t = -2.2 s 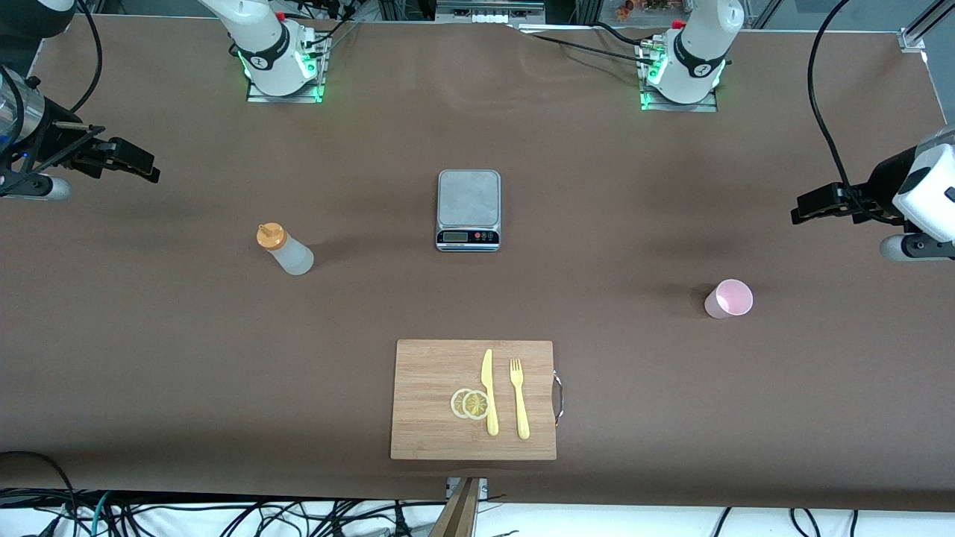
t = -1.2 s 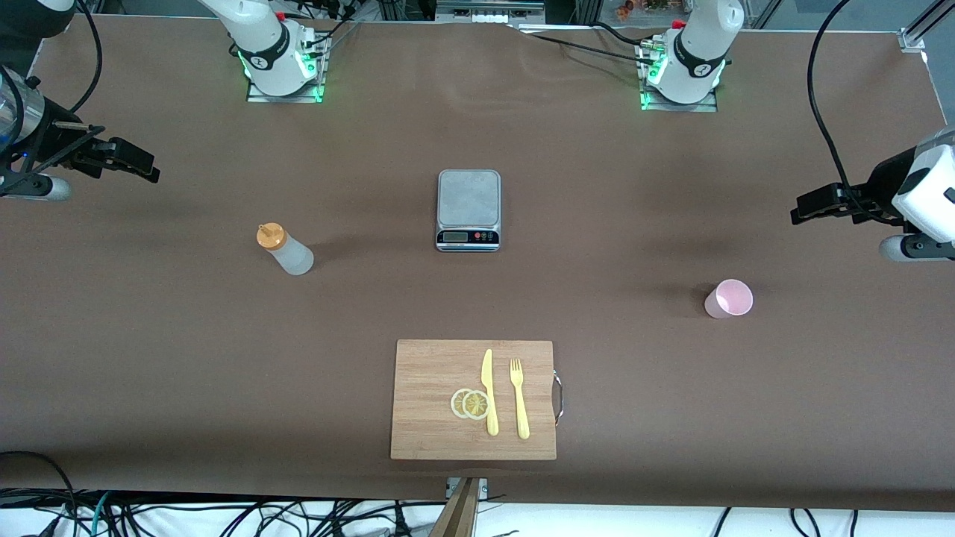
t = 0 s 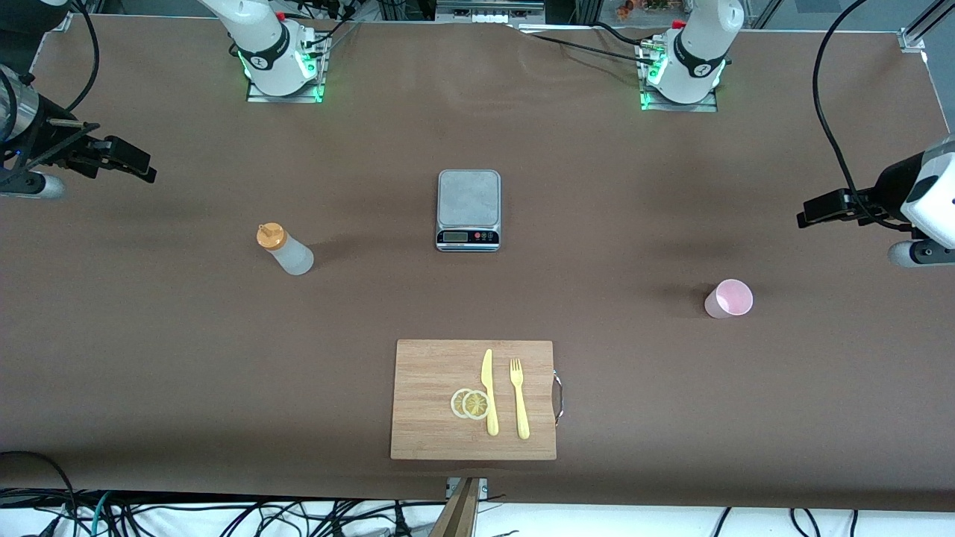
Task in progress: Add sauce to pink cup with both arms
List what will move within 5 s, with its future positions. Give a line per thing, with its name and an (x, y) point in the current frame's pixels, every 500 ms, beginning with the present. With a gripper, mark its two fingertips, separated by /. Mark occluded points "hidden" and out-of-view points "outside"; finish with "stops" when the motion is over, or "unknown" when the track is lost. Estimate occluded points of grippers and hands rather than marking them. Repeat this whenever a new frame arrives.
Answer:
pink cup: (728, 298) (728, 298) (728, 298) (728, 298) (728, 298) (727, 298) (726, 297) (696, 291) (603, 260) (539, 228) (480, 195)
robot's left gripper: (800, 221)/(856, 219) (793, 251)/(843, 250) (765, 268)/(809, 268) (748, 290)/(788, 292) (740, 297)/(779, 299) (737, 296)/(764, 297) (748, 297)/(749, 297) (717, 291)/(718, 291) (619, 260)/(620, 260) (538, 222)/(540, 222) (494, 189)/(495, 189)

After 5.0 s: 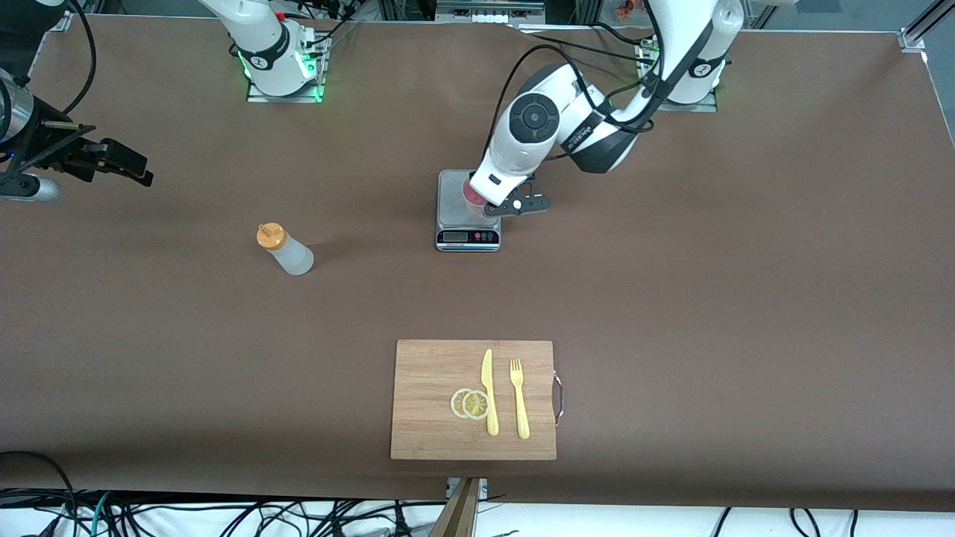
robot's left gripper: (493, 188)/(495, 188) (487, 184)/(488, 184) (483, 186)/(492, 185) (470, 188)/(506, 181) (529, 215)/(577, 211) (652, 237)/(705, 238) (782, 231)/(838, 227) (816, 221)/(873, 221) (808, 223)/(864, 224) stops
robot's right gripper: (93, 177)/(148, 181) (93, 177)/(148, 181) (93, 177)/(148, 181) (93, 176)/(148, 180) (95, 171)/(150, 175) (99, 171)/(153, 174) (113, 186)/(165, 180) (110, 206)/(151, 182) (152, 228)/(171, 189) (203, 251)/(206, 210) (248, 260)/(243, 219)

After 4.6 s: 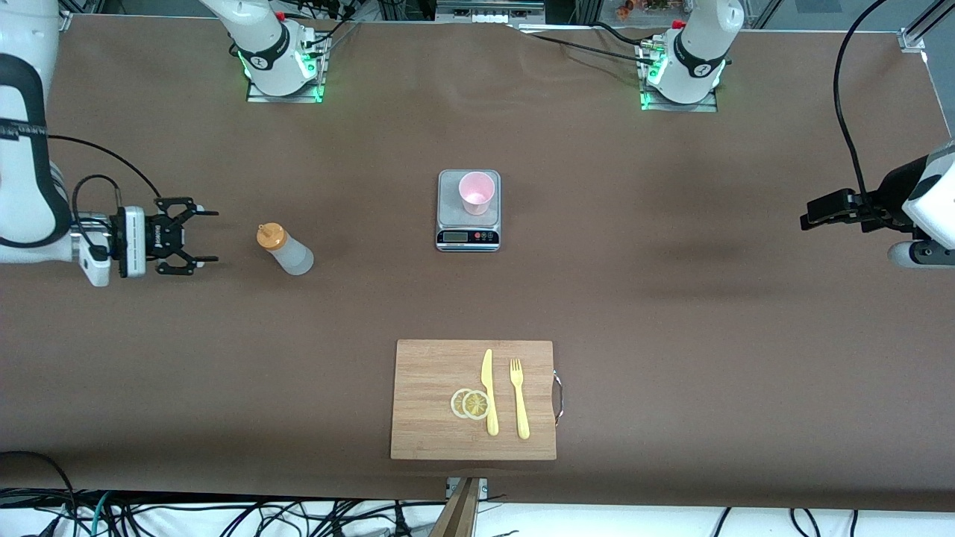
sauce bottle with orange cap: (286, 249) (286, 249) (287, 249) (295, 246) (318, 239) (353, 225) (388, 210) (400, 195) (406, 182) (412, 171) (414, 163)
robot's right gripper: (215, 256)/(216, 214) (259, 260)/(253, 220) (289, 264)/(282, 227) (301, 250)/(296, 230) (333, 246)/(327, 226) (363, 236)/(360, 214) (393, 225)/(393, 203) (409, 205)/(411, 188) (414, 193)/(417, 178) (417, 185)/(421, 172) (417, 176)/(421, 165)

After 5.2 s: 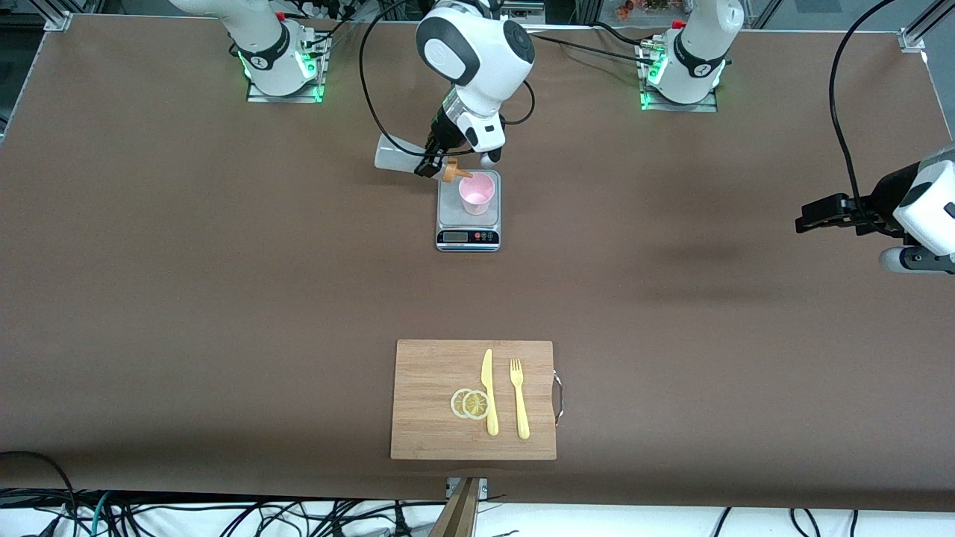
sauce bottle with orange cap: (415, 160) (415, 158) (415, 158) (415, 158) (415, 160) (415, 163) (417, 166) (407, 176) (382, 193) (354, 205) (325, 217)
robot's right gripper: (418, 175)/(421, 164) (418, 175)/(421, 164) (418, 175)/(421, 164) (418, 175)/(421, 164) (417, 176)/(420, 165) (417, 178)/(420, 167) (422, 178)/(427, 168) (413, 189)/(419, 177) (391, 208)/(397, 194) (358, 223)/(361, 207) (326, 227)/(326, 211)

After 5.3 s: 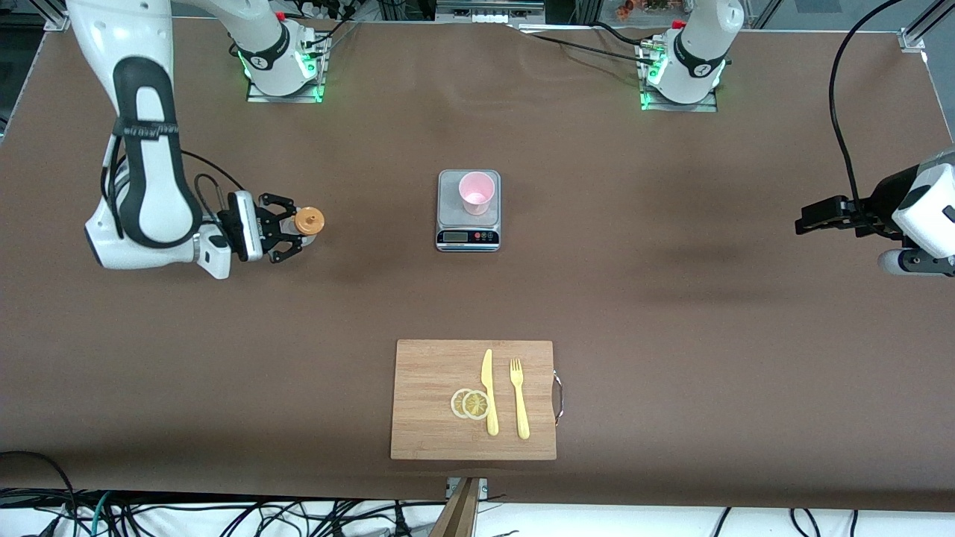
sauce bottle with orange cap: (306, 225) (289, 234) stops
robot's right gripper: (317, 231)/(314, 216) (298, 236)/(293, 223) (297, 239)/(290, 222) (277, 247)/(261, 211) (235, 254)/(221, 214) (209, 254)/(202, 213) (166, 241)/(176, 202) (105, 208)/(147, 180) (99, 175)/(154, 171) (102, 180)/(156, 185) (81, 183)/(137, 188)

